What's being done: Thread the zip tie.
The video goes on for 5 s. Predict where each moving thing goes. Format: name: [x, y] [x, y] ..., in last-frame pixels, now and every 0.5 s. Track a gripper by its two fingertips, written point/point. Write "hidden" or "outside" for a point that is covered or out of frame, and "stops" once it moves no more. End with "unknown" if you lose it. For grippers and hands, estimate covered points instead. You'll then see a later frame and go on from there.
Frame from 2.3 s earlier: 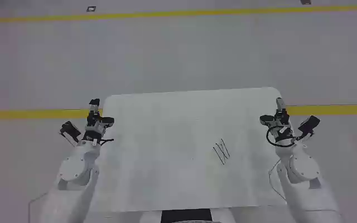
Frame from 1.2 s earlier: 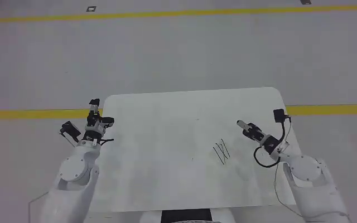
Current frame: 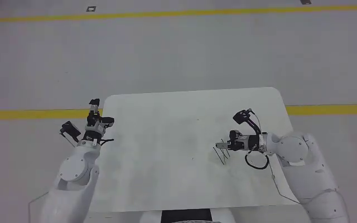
right gripper: [216, 145]/[231, 134] [218, 163]/[231, 139] [216, 164]/[230, 141] [215, 163]/[228, 141] [213, 163]/[226, 142] [220, 159]/[224, 144] [225, 155]/[223, 145] [224, 153]/[221, 146] [223, 152]/[220, 143] [223, 152]/[219, 145] [222, 148]/[220, 143]

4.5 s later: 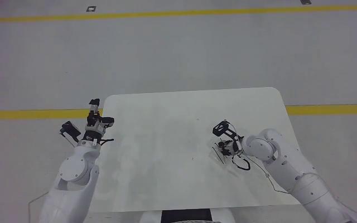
black zip tie: [220, 151] [221, 148] [222, 145] [223, 144] [220, 137] [215, 125] [215, 122] [214, 119] stops
left gripper: [96, 100]/[112, 120] [96, 100]/[112, 120] [96, 100]/[112, 120] [96, 100]/[112, 120] [114, 101]/[126, 119] [149, 106]/[153, 117] [173, 110]/[169, 116] [203, 119]/[187, 114] [211, 139]/[188, 115] stops
right gripper: [223, 152]/[219, 145] [222, 148]/[220, 143] [222, 144]/[221, 141] [221, 142]/[221, 139] [219, 135]/[220, 133] [216, 124]/[217, 123] [215, 121]/[216, 121] [214, 117]/[214, 119] stops

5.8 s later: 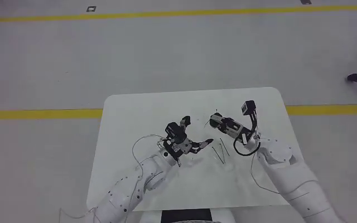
black zip tie: [211, 119] [210, 120] [208, 122] [207, 124] [205, 125] [201, 126] [198, 129] [195, 132] [195, 137] [194, 142] [192, 145]
left gripper: [213, 140]/[188, 118] [205, 129]/[197, 122] [207, 131]/[199, 123] [205, 129]/[201, 125] [202, 128]/[201, 127] [198, 129]/[197, 128] [196, 131]/[194, 130] [193, 134]/[192, 133] [193, 139]/[192, 139] [191, 144]/[190, 145] [189, 147]/[189, 149]
right gripper: [211, 117]/[211, 120] [210, 118]/[210, 121] [209, 120]/[209, 123] [207, 122]/[207, 125] [208, 121]/[208, 126] [213, 119]/[213, 128] [215, 120]/[216, 130] [217, 122]/[219, 131] [217, 122]/[219, 132] [216, 128]/[216, 136] [213, 136]/[210, 142]

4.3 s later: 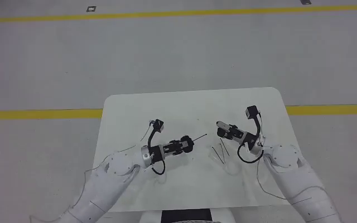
black zip tie: [195, 140] [192, 145] [193, 146] [193, 147] [193, 147] [193, 148] [193, 148] [193, 148] [194, 147] stops
left gripper: [192, 142]/[192, 143] [188, 147]/[188, 148] [190, 147]/[190, 149] [189, 148]/[189, 149] [189, 148]/[189, 150] [189, 149]/[189, 151] [189, 149]/[189, 151] [189, 149]/[189, 151] [189, 148]/[189, 151] [189, 145]/[191, 155] [190, 143]/[194, 160]
right gripper: [217, 123]/[219, 132] [214, 135]/[211, 142] [213, 137]/[208, 144] [210, 138]/[206, 144] [208, 139]/[205, 144] [205, 140]/[204, 144] [205, 141]/[204, 145] [205, 142]/[205, 145] [206, 142]/[206, 144] stops

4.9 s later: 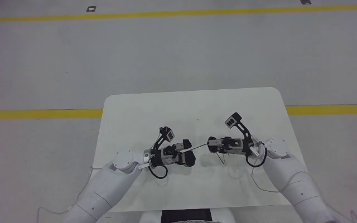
black zip tie: [196, 148] [196, 149] [195, 149] [193, 150] [192, 151] [191, 152] stops
left gripper: [190, 143]/[194, 160] [192, 142]/[196, 160] [195, 142]/[198, 159] [196, 143]/[199, 159] [197, 145]/[199, 158] [197, 146]/[199, 157] [197, 148]/[199, 156] [197, 149]/[198, 155] stops
right gripper: [208, 142]/[209, 144] [207, 143]/[208, 146] [206, 145]/[206, 147] [203, 145]/[204, 148] [203, 147]/[203, 149] [202, 149]/[202, 151] [201, 151]/[202, 152] stops

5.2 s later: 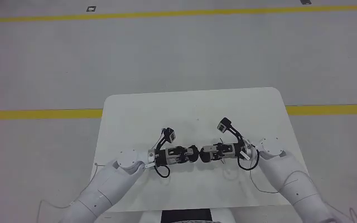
black zip tie: [189, 154] [188, 152] [188, 150] [189, 147] [191, 147] [192, 148] [194, 148] [192, 148] [191, 148] [184, 147] [184, 147]
left gripper: [197, 151]/[197, 153] [198, 150]/[198, 151] [199, 147]/[198, 148] [200, 145]/[199, 144] [201, 145]/[200, 144] [202, 145]/[201, 144] [203, 146]/[202, 144] [202, 146]/[201, 144] [201, 145]/[200, 144] [194, 145]/[192, 144] [194, 145]/[192, 144]
right gripper: [203, 149]/[201, 156] [214, 139]/[210, 148] [216, 136]/[212, 147] [216, 136]/[212, 147] [216, 136]/[212, 146] [216, 136]/[212, 146] [216, 135]/[212, 146] [216, 141]/[220, 148] [217, 146]/[227, 149] [215, 148]/[227, 150] [216, 154]/[228, 150]

